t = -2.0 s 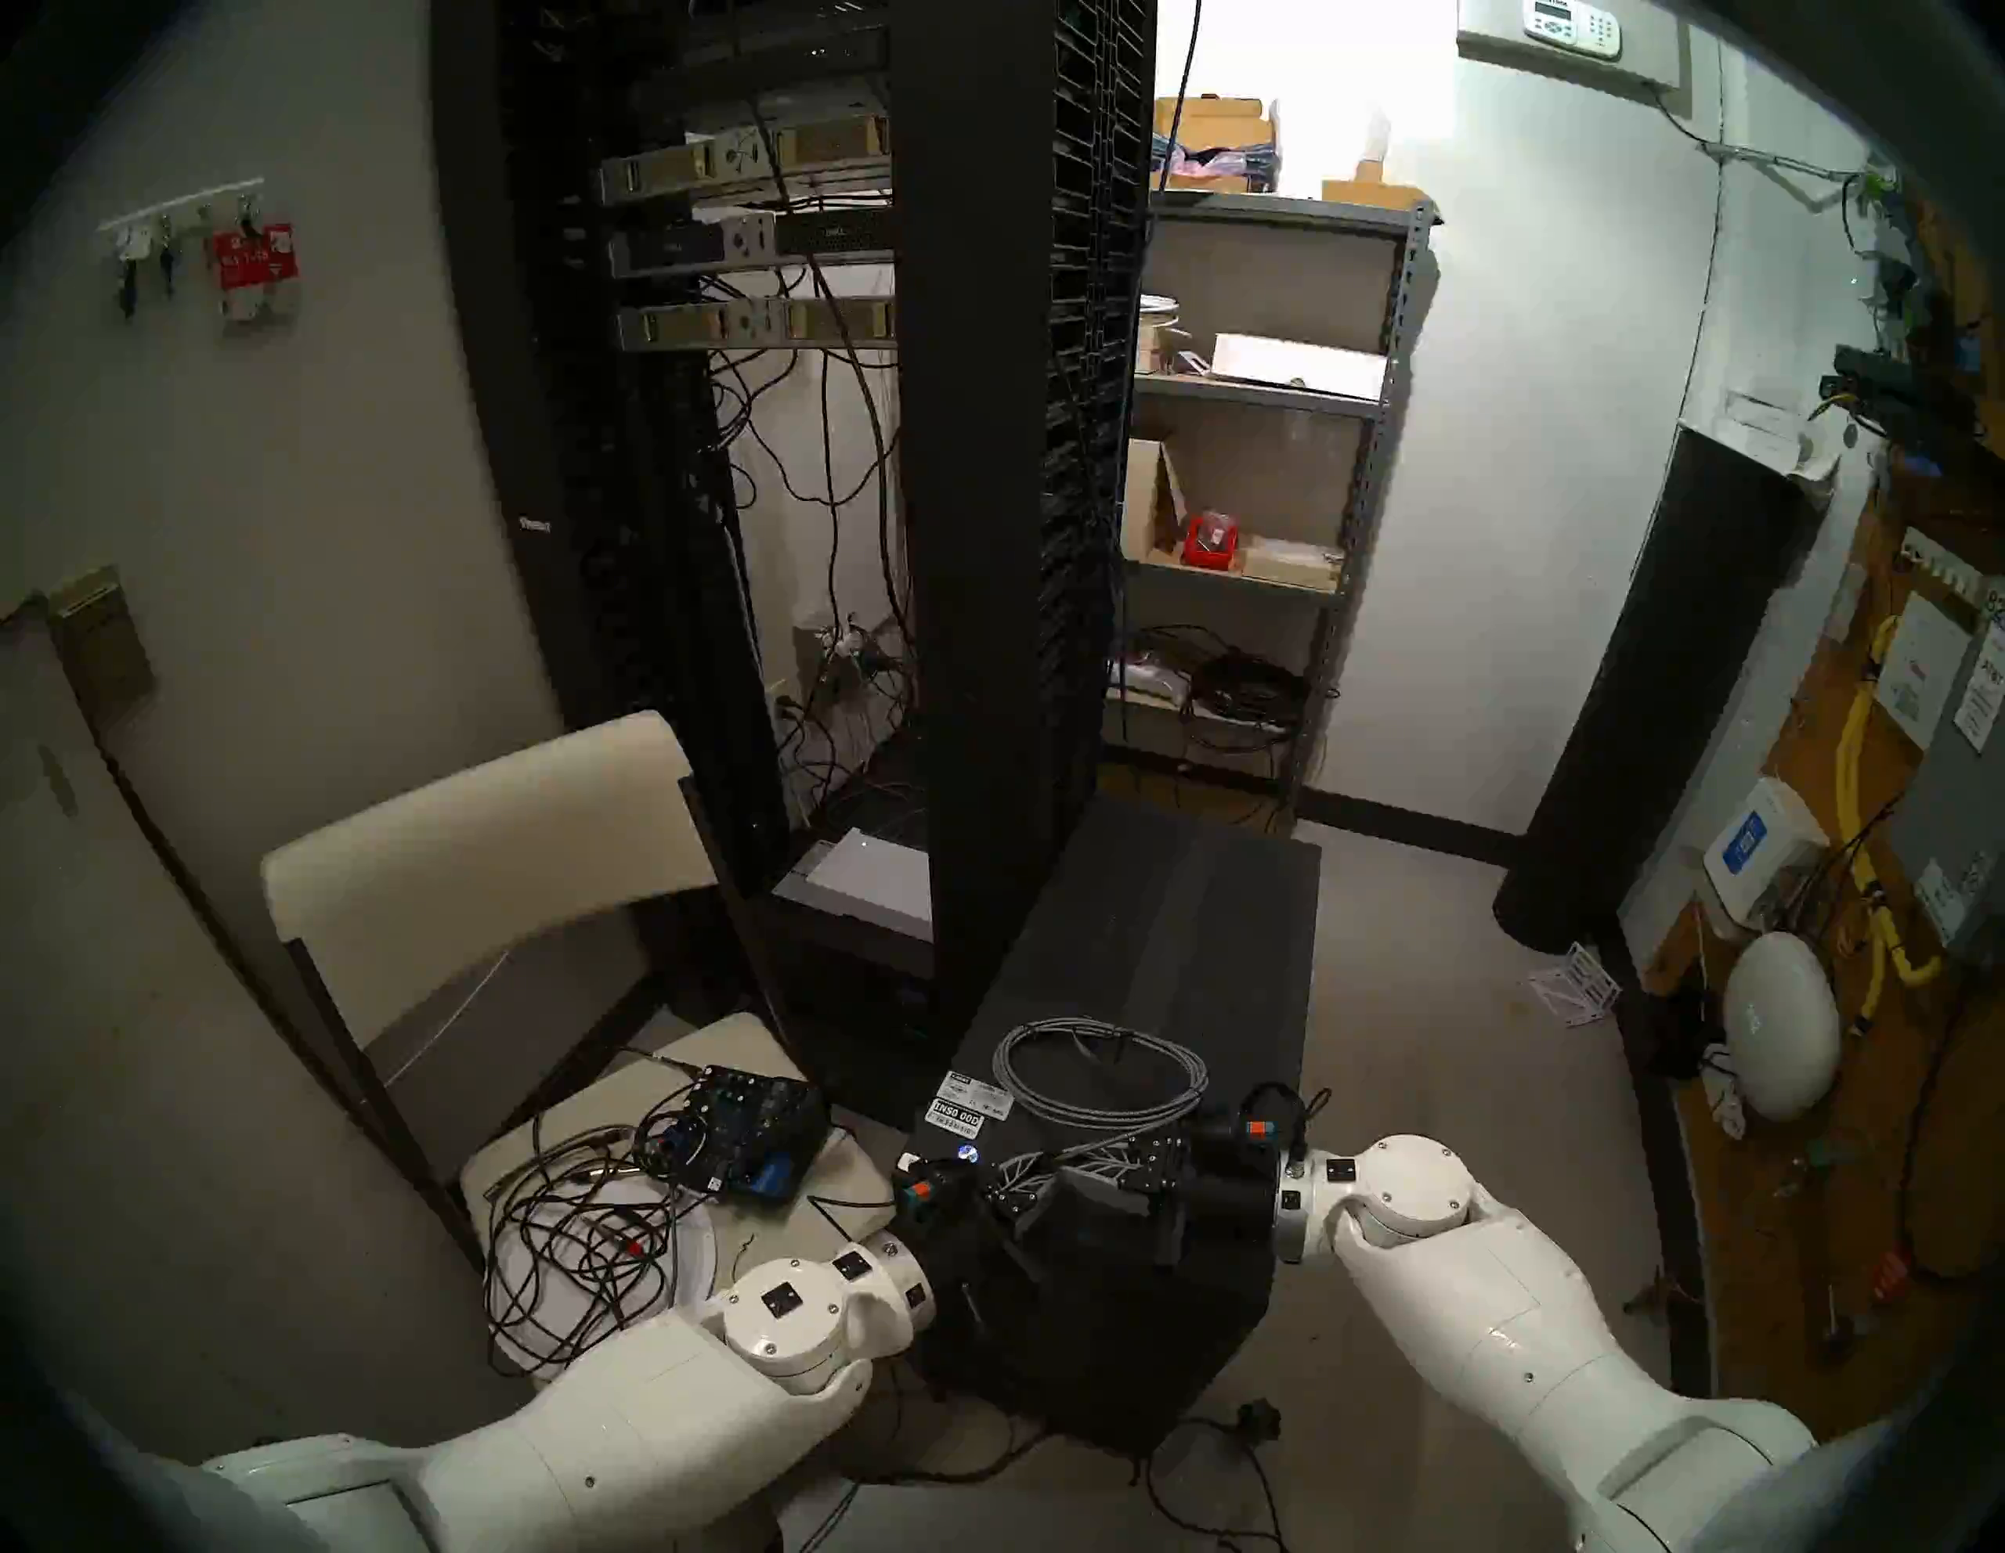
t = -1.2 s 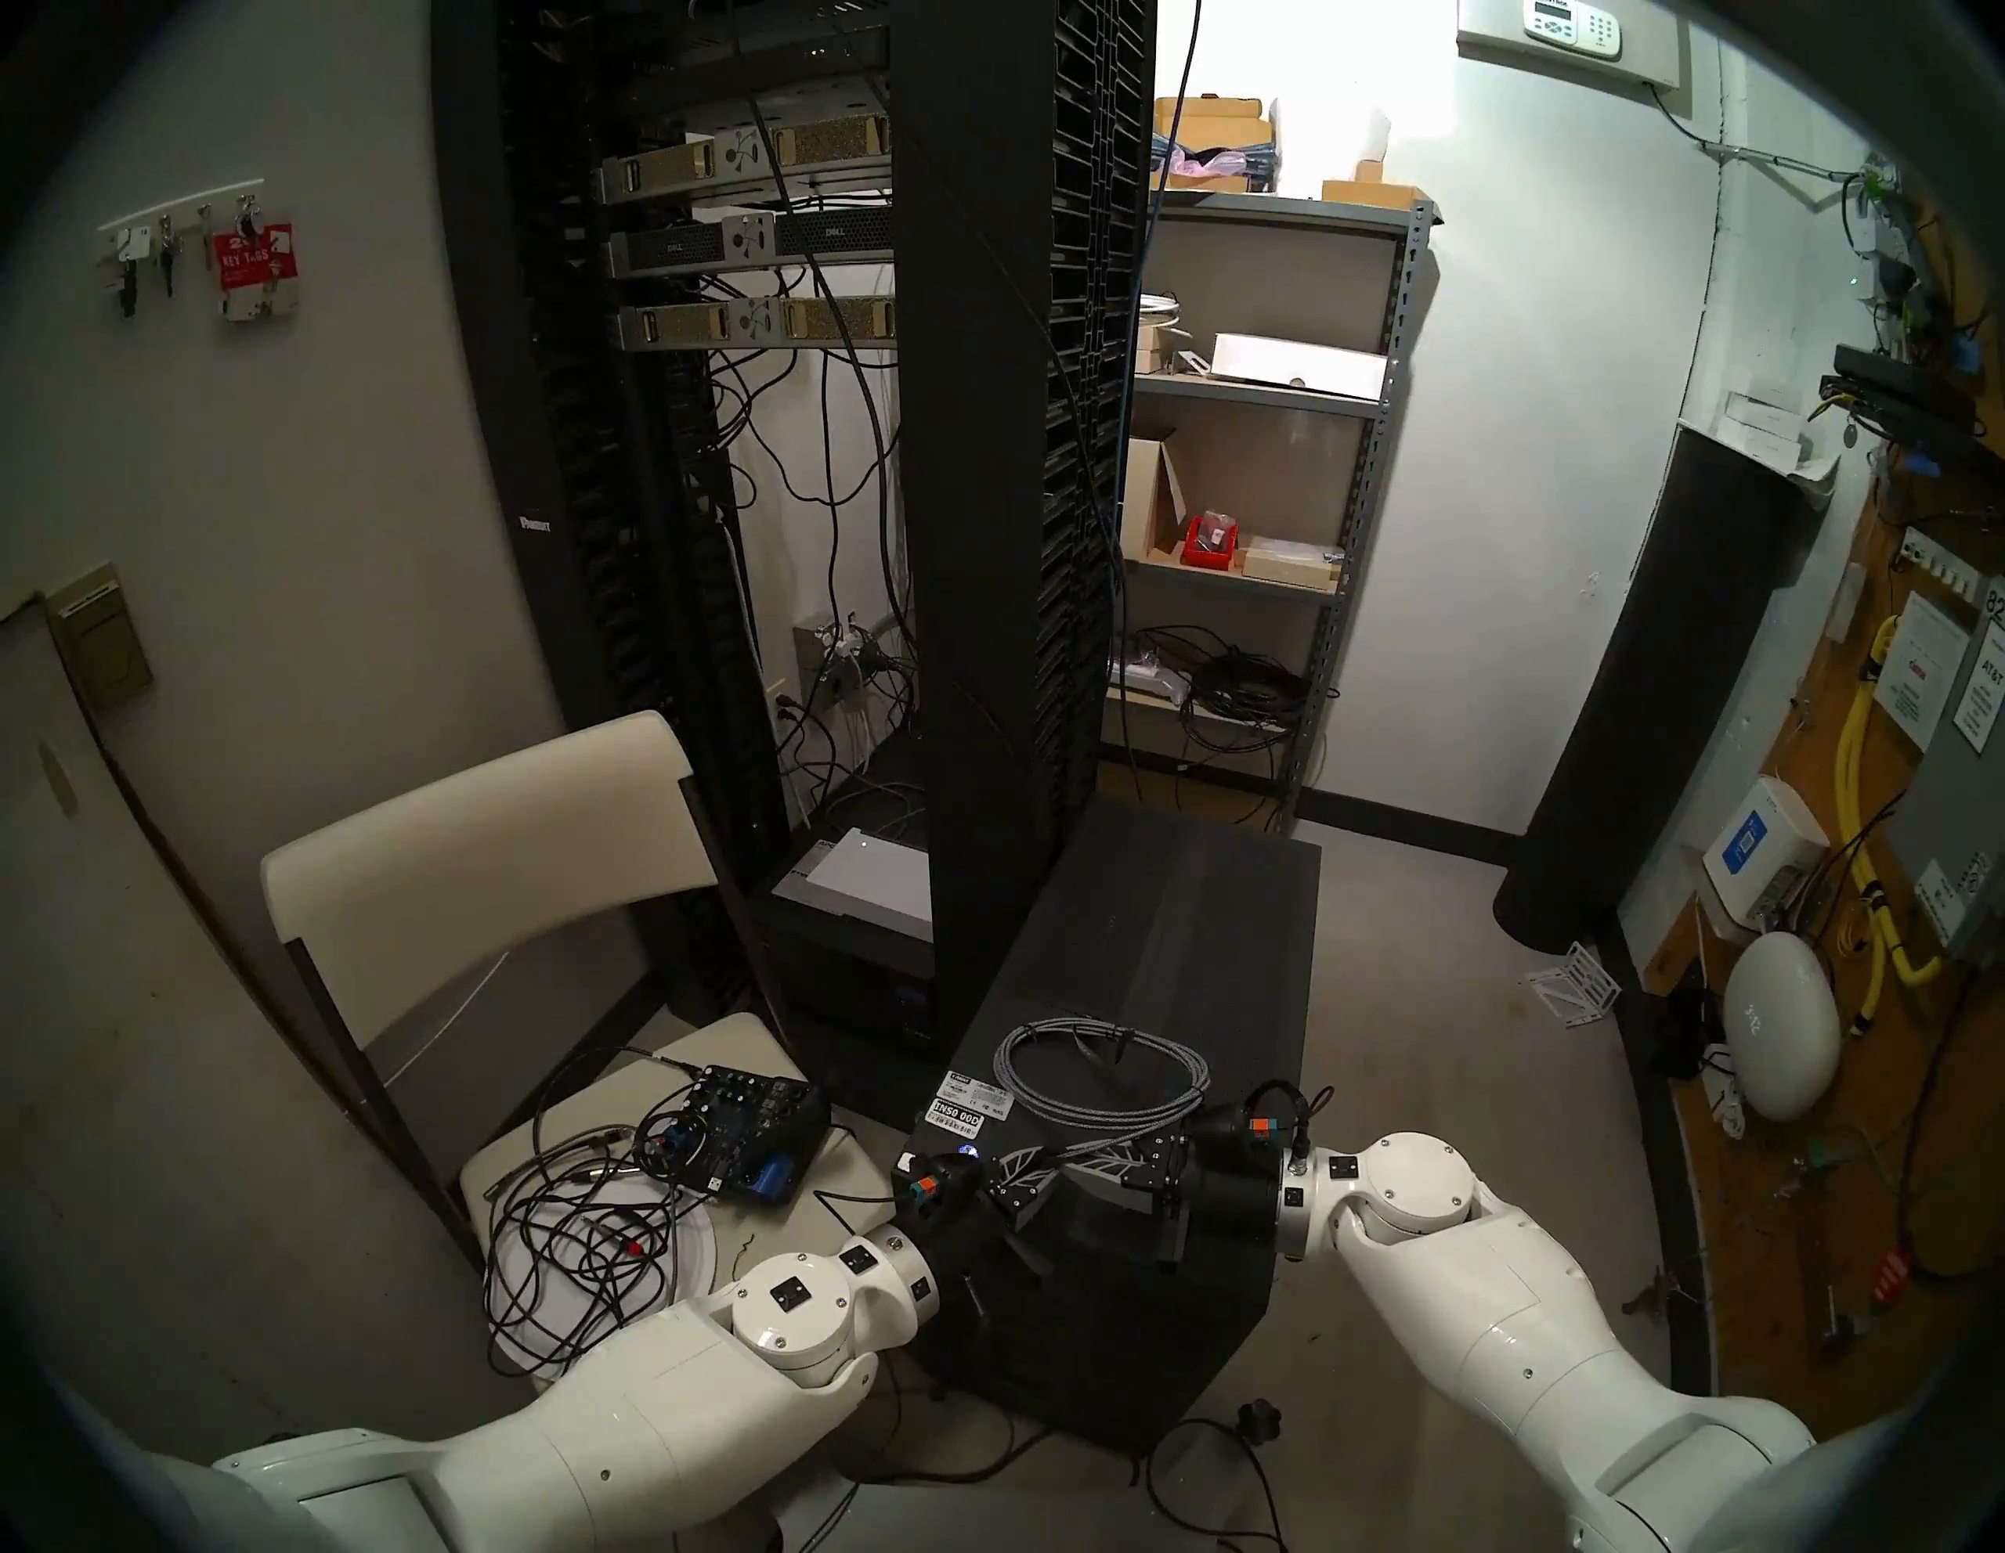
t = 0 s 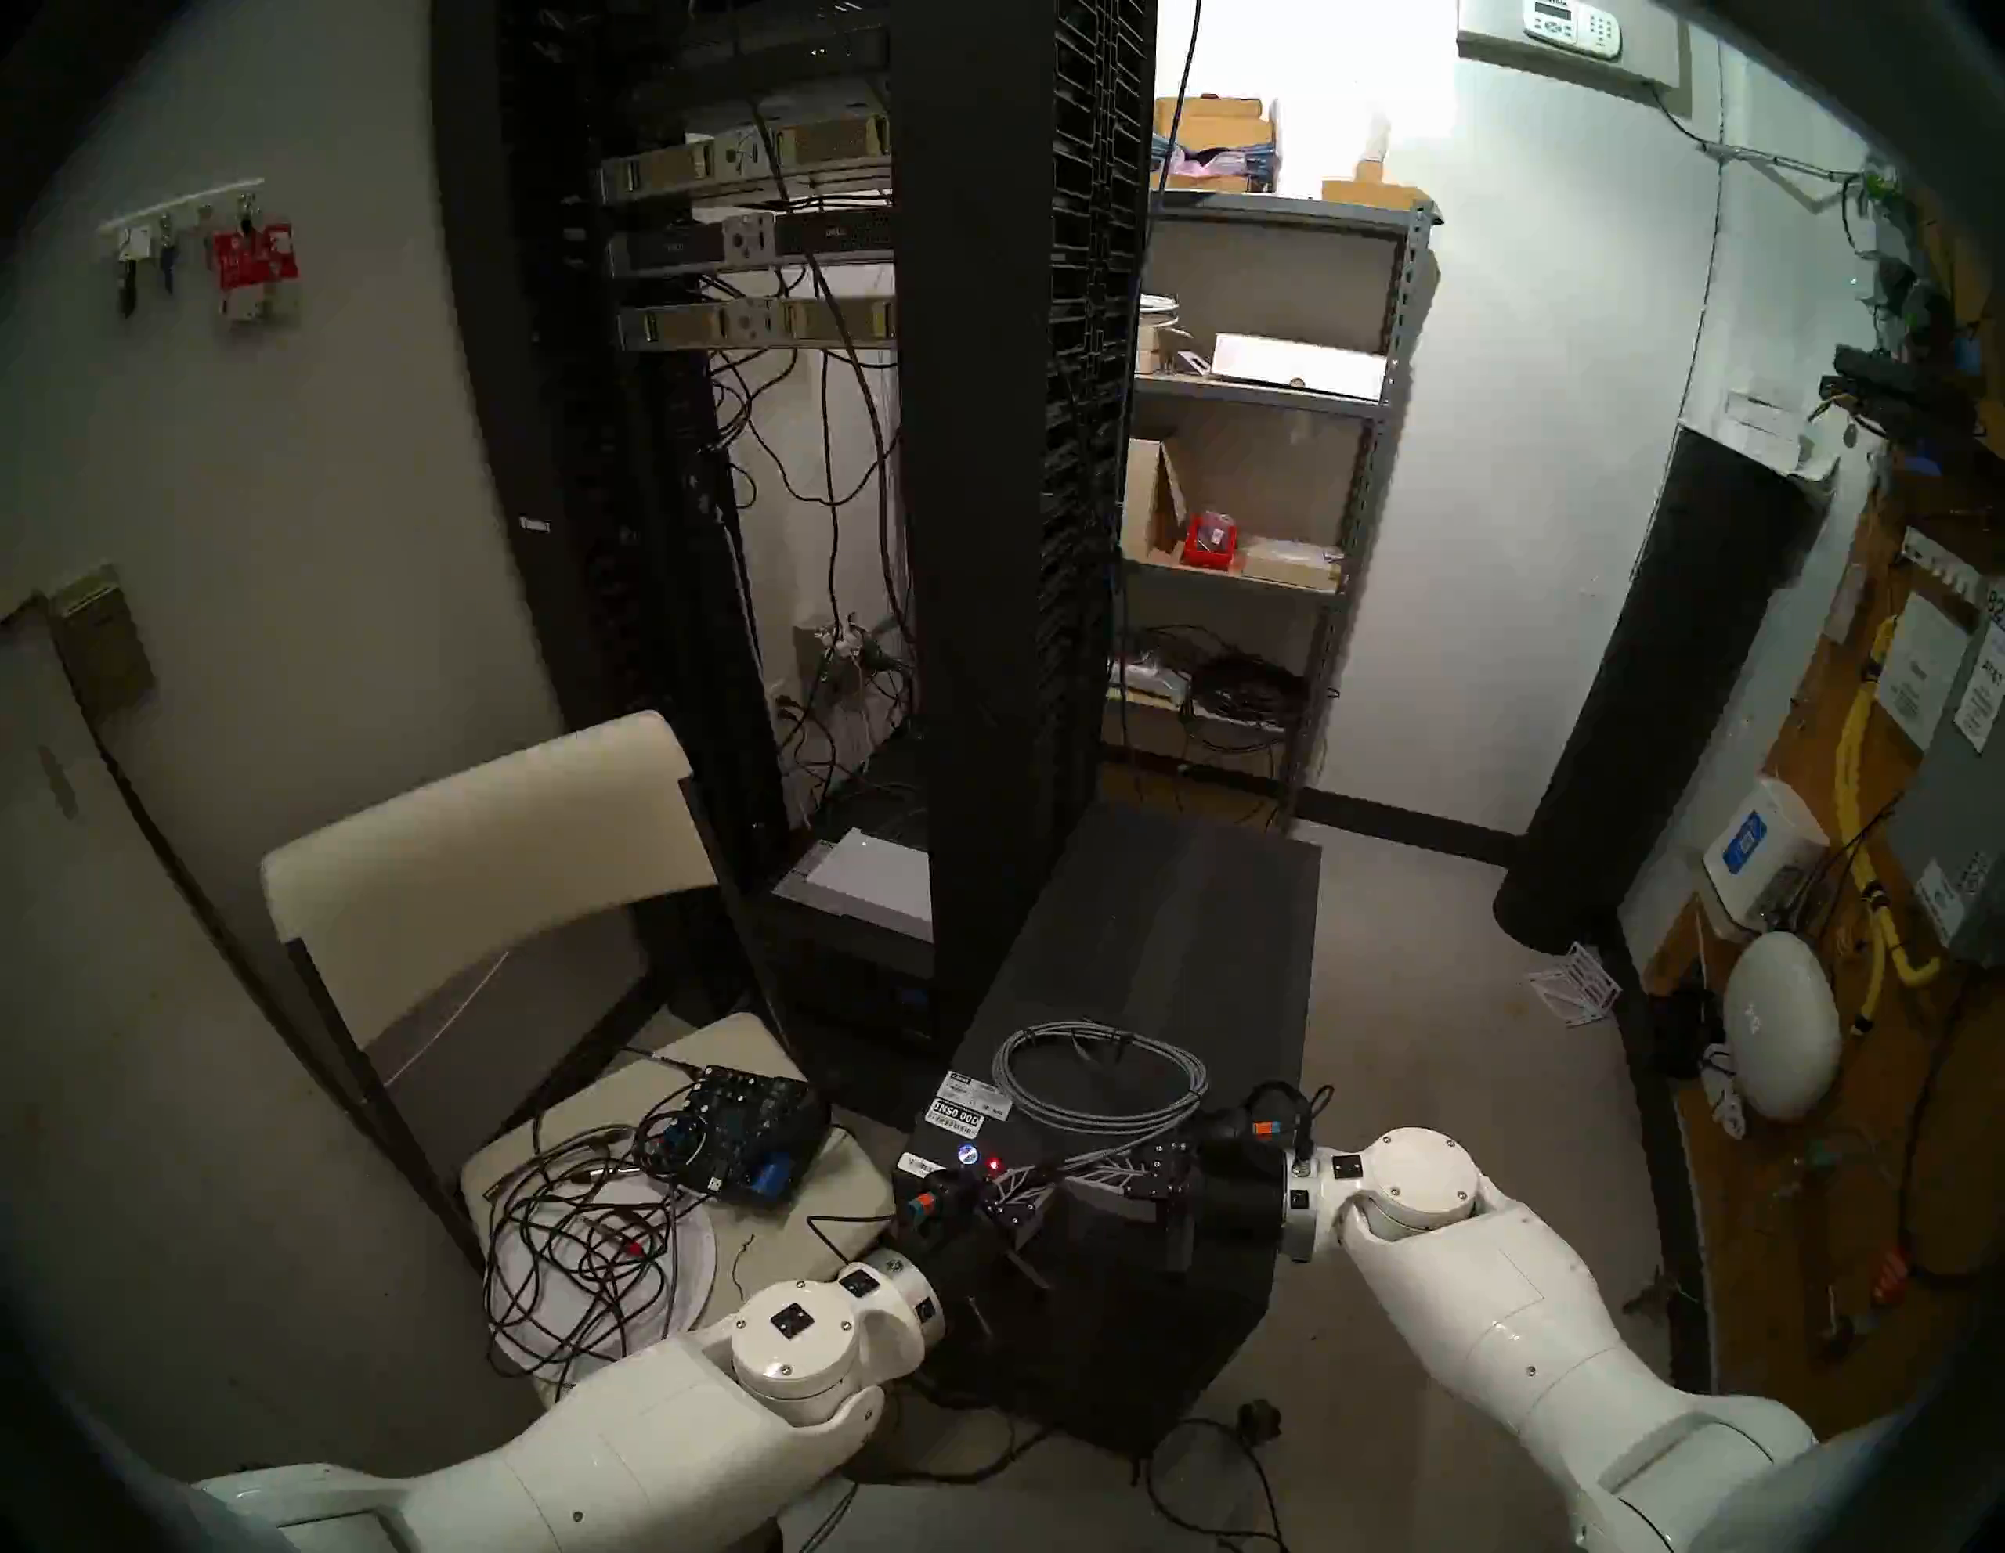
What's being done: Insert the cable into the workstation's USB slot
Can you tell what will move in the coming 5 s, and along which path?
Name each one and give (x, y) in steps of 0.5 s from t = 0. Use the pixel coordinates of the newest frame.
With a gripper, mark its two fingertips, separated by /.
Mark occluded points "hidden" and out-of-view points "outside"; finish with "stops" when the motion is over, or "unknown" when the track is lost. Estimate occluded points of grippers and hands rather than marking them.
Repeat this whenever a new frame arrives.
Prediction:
coiled gray USB cable: (1100, 1090) (1106, 1093) (1105, 1091) (1098, 1085) (1079, 1077) (1071, 1074) stops
robot's right gripper: (1060, 1166)/(1059, 1168) (1073, 1171)/(1072, 1173) (1078, 1167)/(1077, 1170) (1075, 1162)/(1074, 1165) (1066, 1149)/(1062, 1174) (1062, 1152)/(1057, 1180) (1057, 1149)/(1052, 1175) (1043, 1125)/(1034, 1170) (1035, 1127)/(1029, 1156) (1050, 1147)/(1044, 1173) (1055, 1148)/(1049, 1175)

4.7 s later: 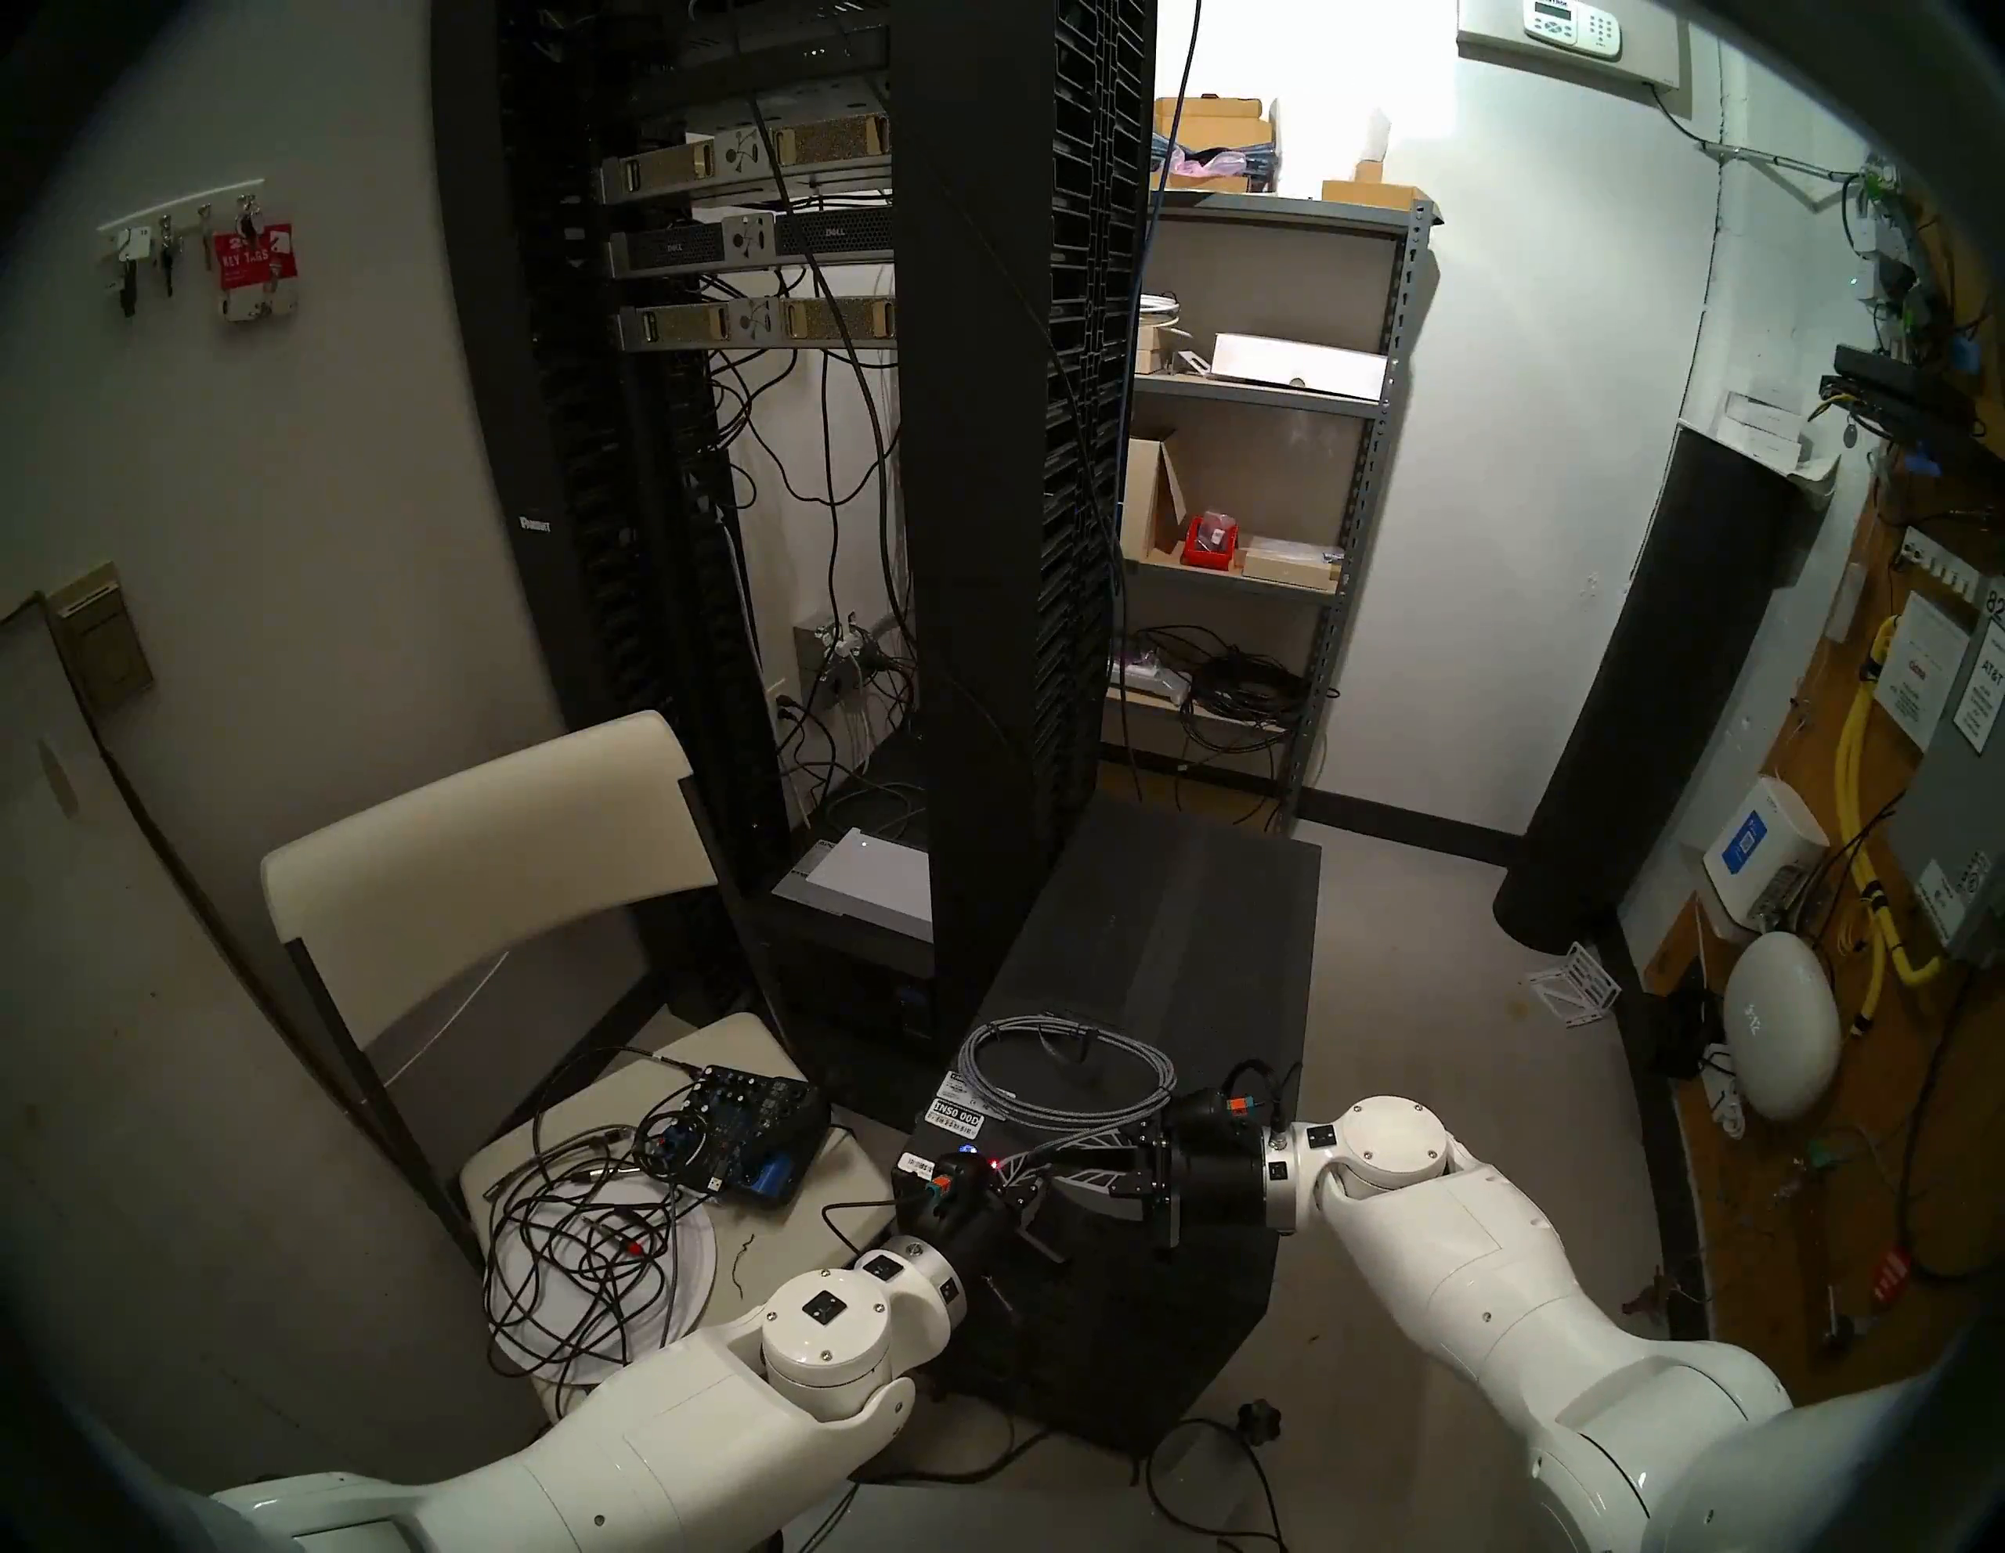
robot's left gripper: (1041, 1159)/(1045, 1160) (1048, 1167)/(1052, 1168) (1050, 1168)/(1053, 1170) (1051, 1168)/(1054, 1170) (1051, 1167)/(1054, 1169) (1046, 1175)/(1060, 1182) (1000, 1141)/(1078, 1178) (977, 1163)/(1053, 1209) (966, 1172)/(1042, 1222) (992, 1185)/(1073, 1238) (1009, 1185)/(1075, 1228)

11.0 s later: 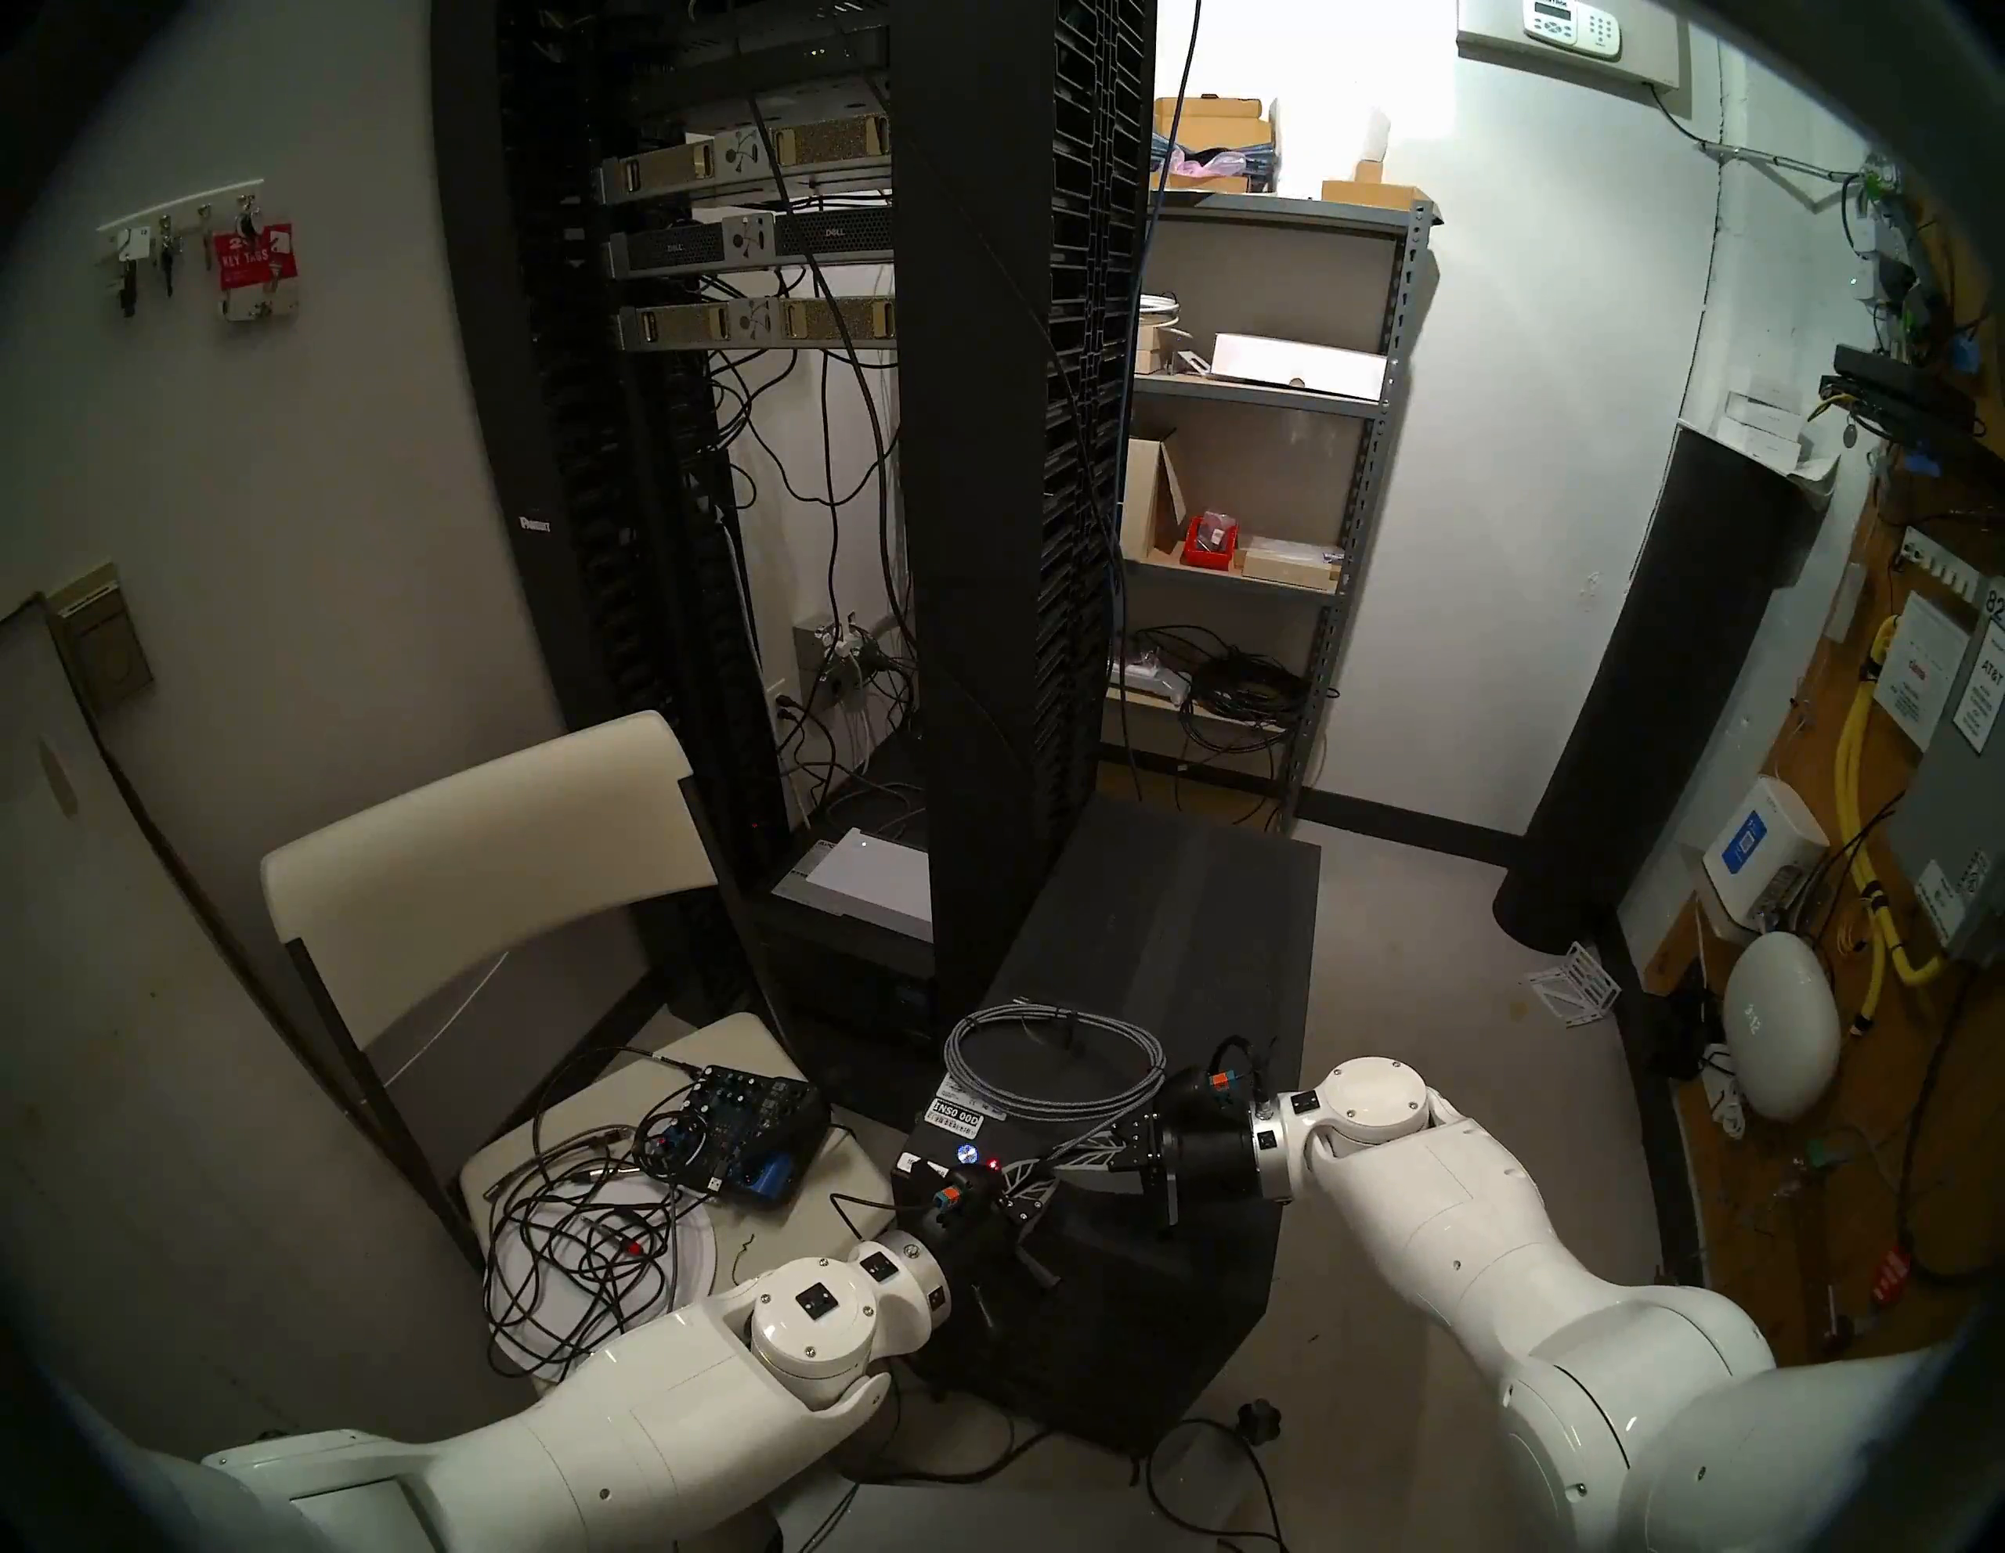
robot's right gripper: (1049, 1161)/(1049, 1164) (1049, 1163)/(1049, 1166) (1042, 1161)/(1041, 1164) (1045, 1161)/(1044, 1164) (1048, 1159)/(1048, 1162) (1050, 1152)/(1047, 1166) (1069, 1180)/(1064, 1199) (1072, 1181)/(1066, 1205) (1080, 1157)/(1067, 1200) (1072, 1140)/(1059, 1178) (1057, 1137)/(1045, 1173)

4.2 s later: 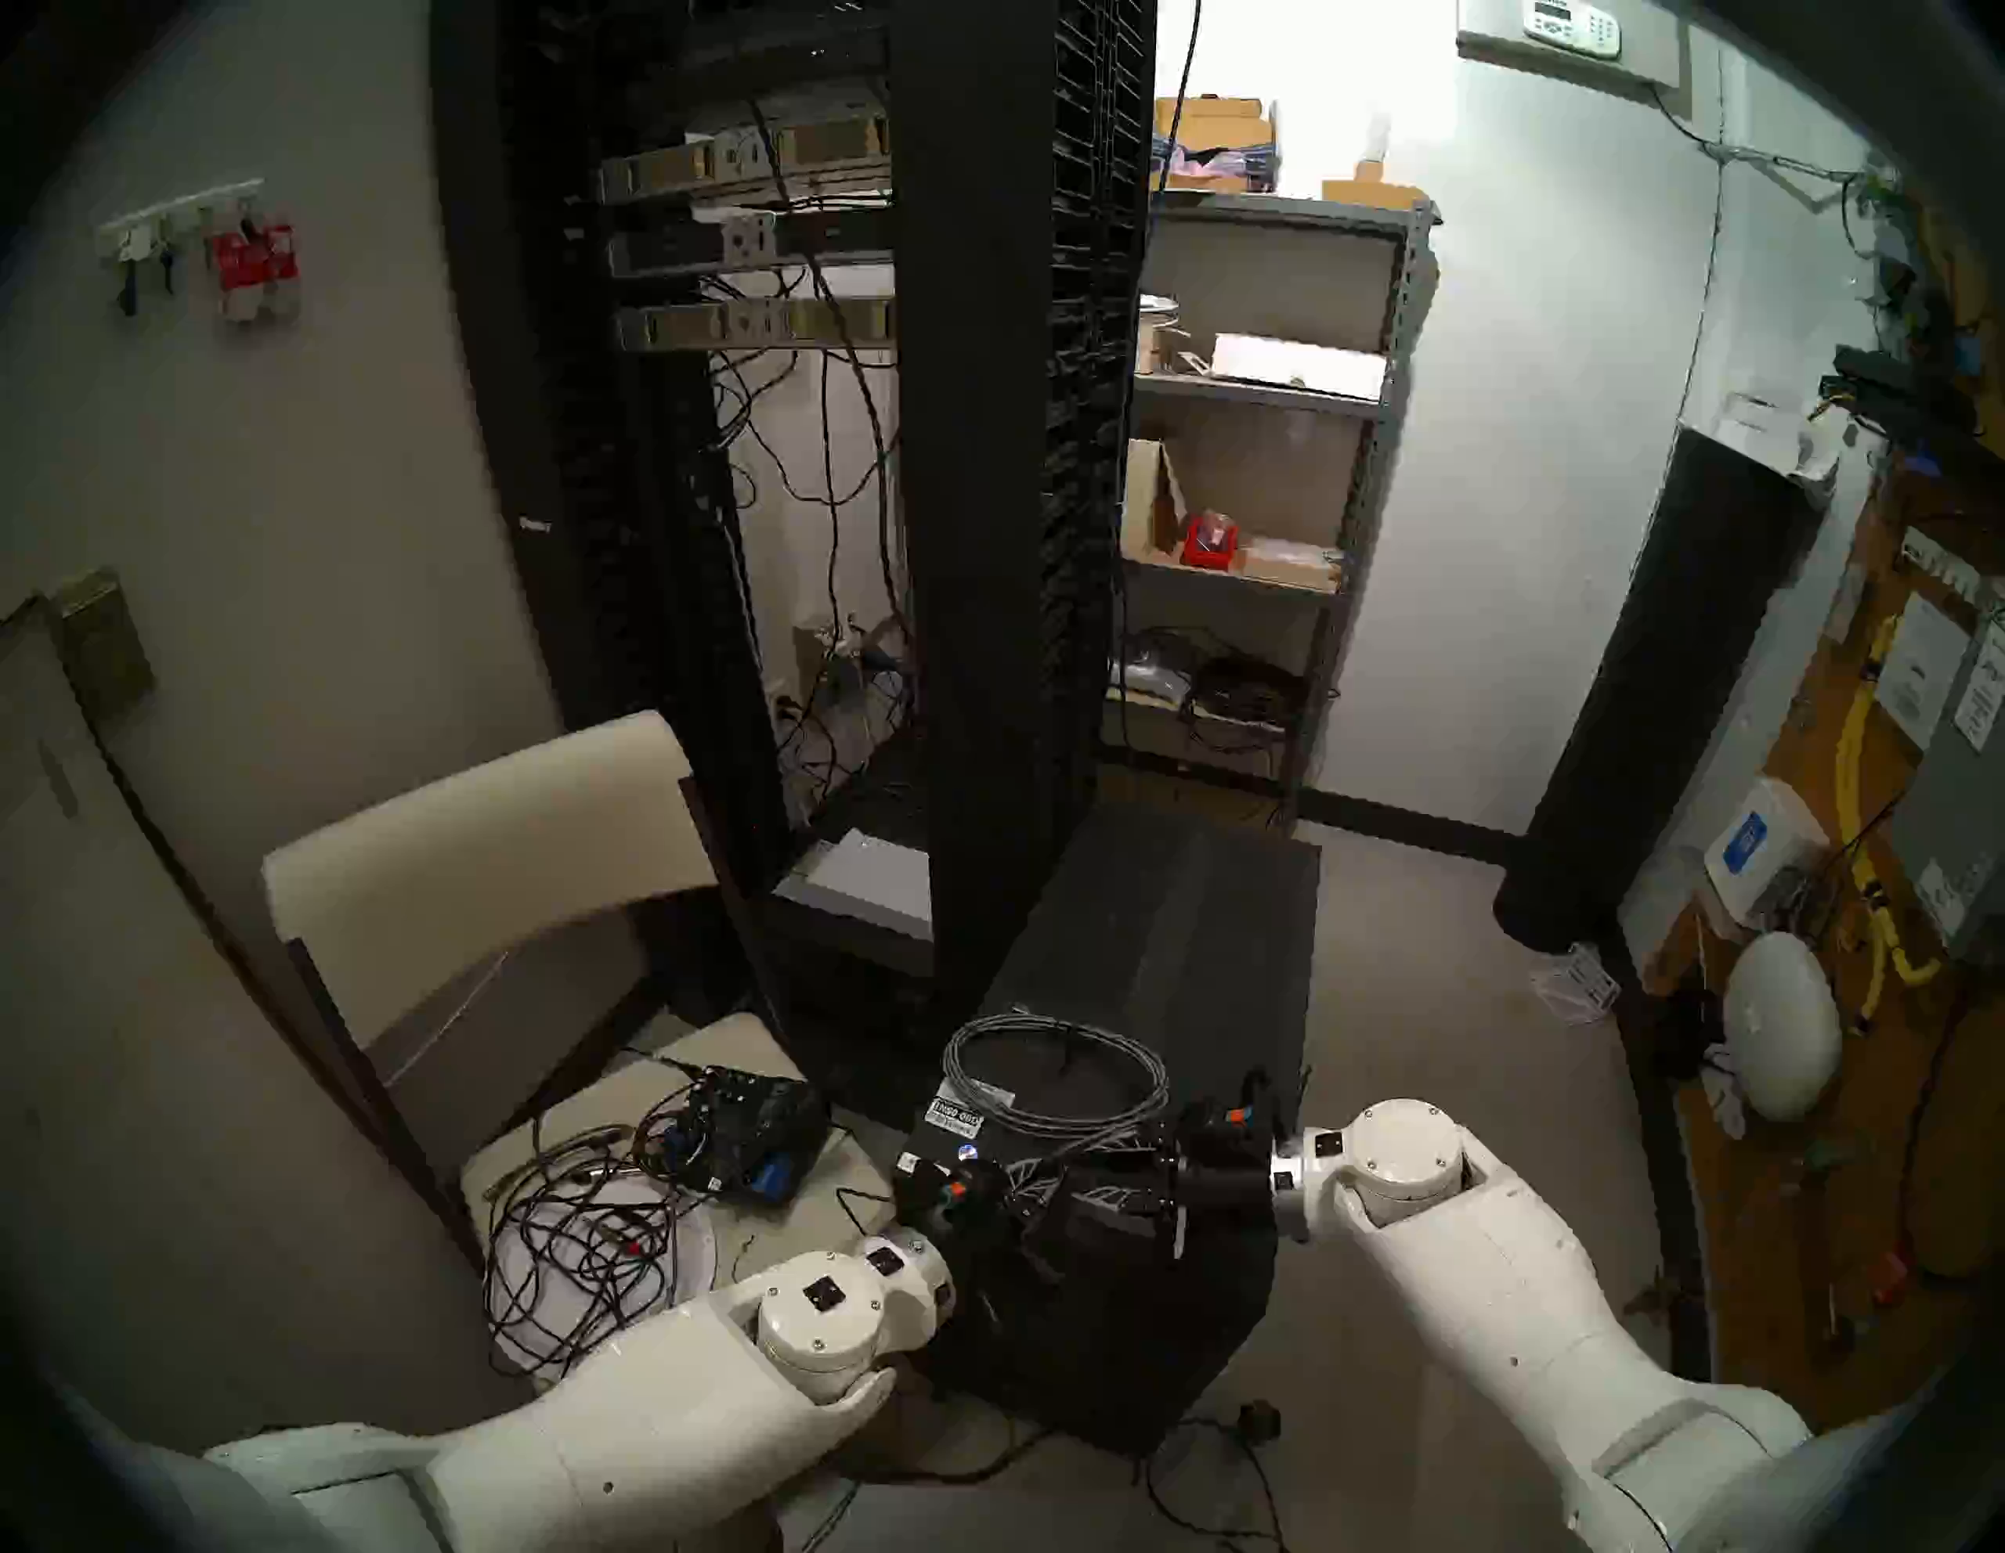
robot's left gripper: (1050, 1166)/(1054, 1170) (1050, 1166)/(1055, 1170) (1050, 1166)/(1055, 1170) (1050, 1167)/(1055, 1170) (1050, 1166)/(1055, 1170) (1049, 1165)/(1054, 1169) (1007, 1137)/(1050, 1172) (968, 1124)/(1028, 1183) (912, 1120)/(969, 1179) (913, 1095)/(973, 1150) (917, 1087)/(978, 1141)
robot's right gripper: (1078, 1154)/(1067, 1189) (1067, 1140)/(1054, 1179) (1051, 1141)/(1041, 1171) (1043, 1144)/(1034, 1173) (1040, 1143)/(1033, 1166) (1037, 1153)/(1036, 1156) stops

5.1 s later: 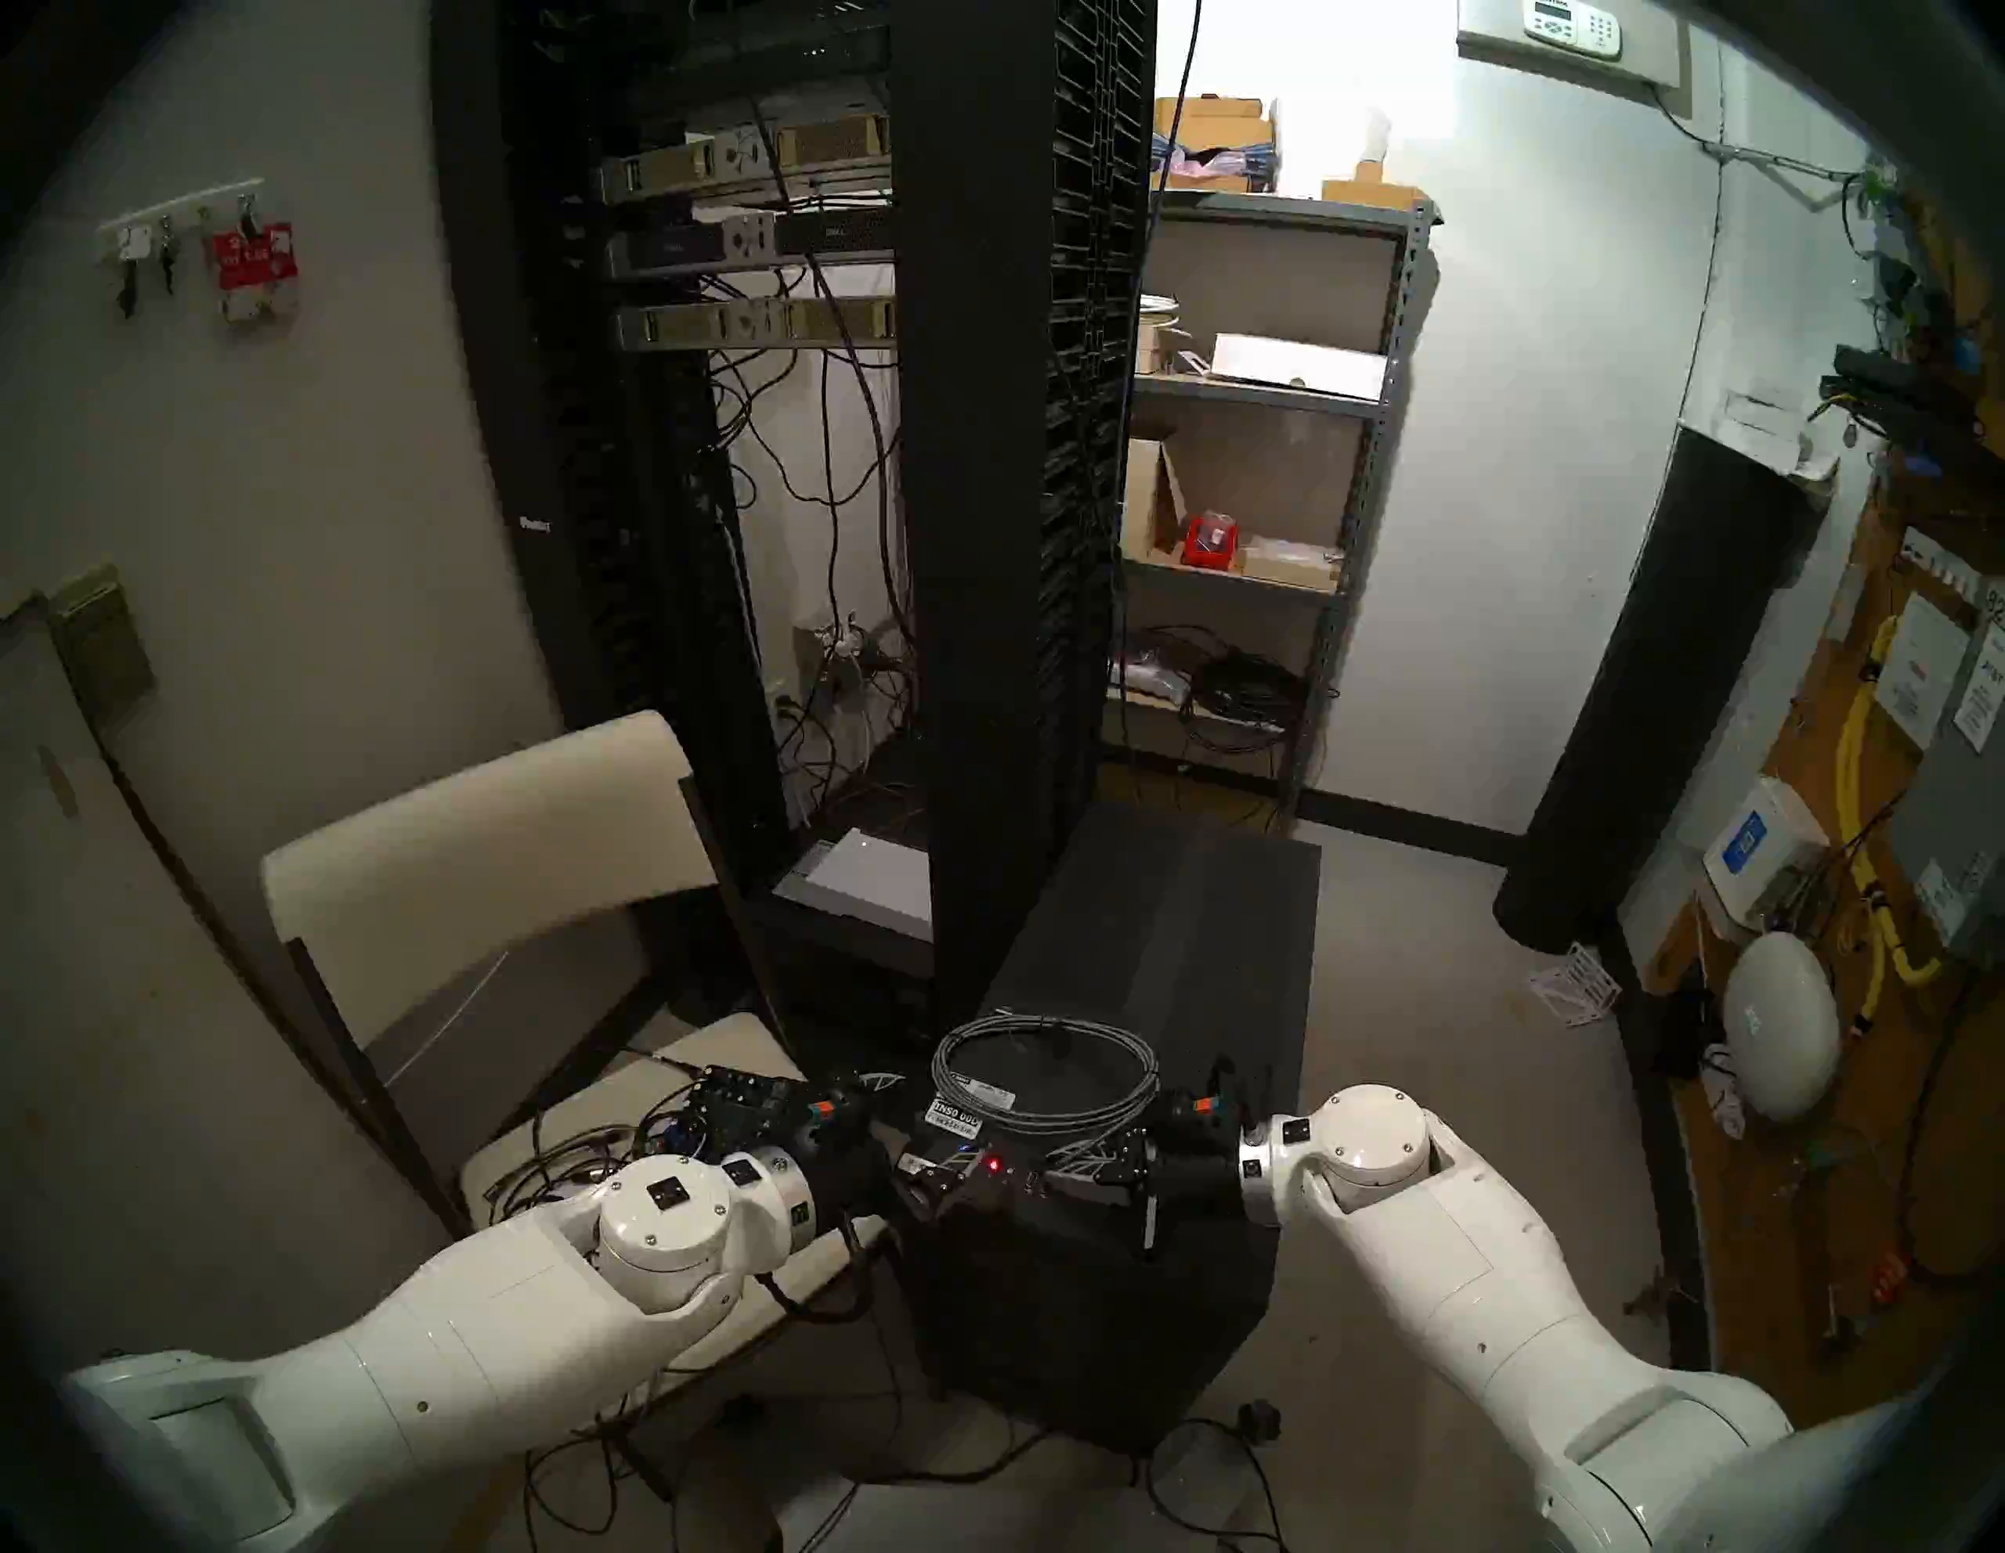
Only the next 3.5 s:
robot's left gripper: (918, 1087)/(978, 1141) (921, 1088)/(982, 1142) (922, 1087)/(983, 1141) (921, 1073)/(984, 1124) (919, 1023)/(986, 1066) (928, 992)/(997, 1036) stops
robot's right gripper: (1044, 1164)/(1043, 1167) (1043, 1165)/(1038, 1182) (1056, 1138)/(1041, 1186) (1080, 1168)/(1066, 1217) (1122, 1181)/(1104, 1237) (1196, 1123)/(1174, 1185) (1252, 1093)/(1222, 1155) (1253, 1088)/(1214, 1164)

